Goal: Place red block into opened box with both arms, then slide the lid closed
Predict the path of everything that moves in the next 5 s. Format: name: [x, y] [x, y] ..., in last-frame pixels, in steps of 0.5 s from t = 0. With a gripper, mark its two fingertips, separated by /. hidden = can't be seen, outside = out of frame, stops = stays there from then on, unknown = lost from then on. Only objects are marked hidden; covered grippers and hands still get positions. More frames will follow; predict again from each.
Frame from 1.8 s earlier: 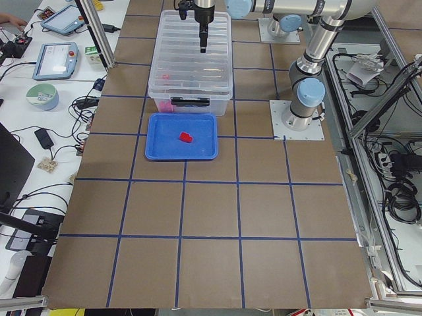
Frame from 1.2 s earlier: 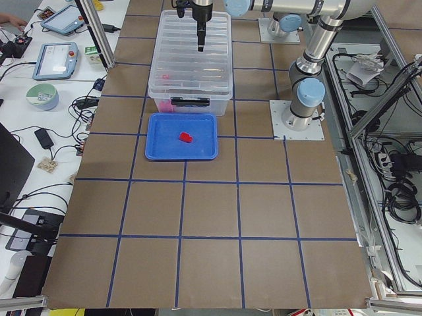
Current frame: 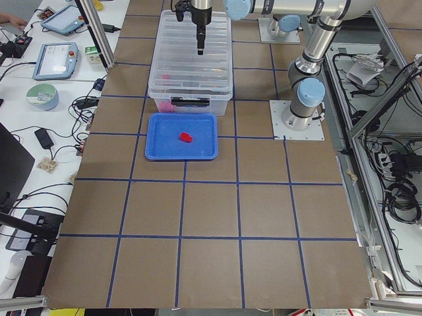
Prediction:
red block: [186, 137] [186, 137] [186, 137] [186, 137] [186, 137] [186, 137] [184, 133] [182, 128] [182, 103] [188, 82] [199, 86]
clear plastic lid: [193, 53] [193, 50] [193, 48] [193, 40] [194, 33] [194, 26] stops
robot's left gripper: [200, 55]/[200, 42] [196, 80]/[197, 66] [187, 117]/[191, 101] [186, 137]/[192, 122] [187, 143]/[193, 128] [185, 146]/[190, 132] [184, 141]/[187, 135] [180, 134]/[183, 129] [178, 103]/[180, 97] [190, 82]/[191, 77] [199, 91]/[199, 86]
robot's right gripper: [192, 15]/[191, 6] [192, 16]/[190, 7] [192, 14]/[191, 5] [192, 9]/outside [192, 2]/outside outside outside outside outside outside outside

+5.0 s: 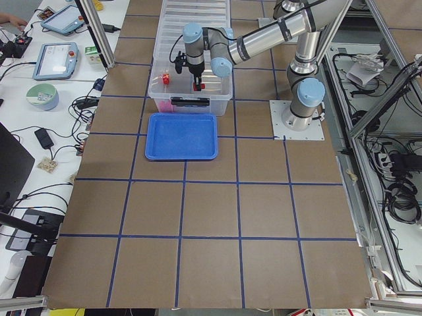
red block: [199, 86] [203, 89] [203, 91] stops
clear plastic lid: [194, 26] [194, 26] [194, 26] [194, 26] [194, 26] [194, 26] [194, 27] [194, 29] [193, 36] [193, 44] [193, 50]
robot's left gripper: [198, 90]/[198, 85] [203, 95]/[203, 90] [204, 97]/[204, 92] [202, 98]/[201, 88] [194, 83]/[194, 70] [196, 59]/[196, 46] [200, 52]/[201, 39] stops
robot's right gripper: outside outside outside outside outside outside outside outside [198, 4]/outside [197, 10]/[197, 3] [197, 14]/[196, 7]

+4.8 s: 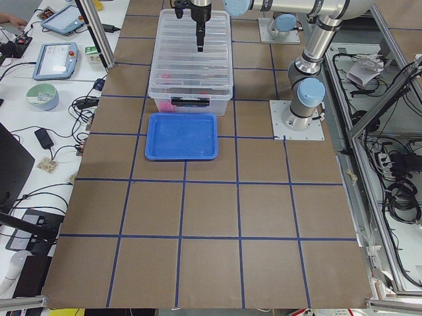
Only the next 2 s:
robot's right gripper: [197, 13]/[197, 6] [195, 12]/[194, 4] outside outside outside

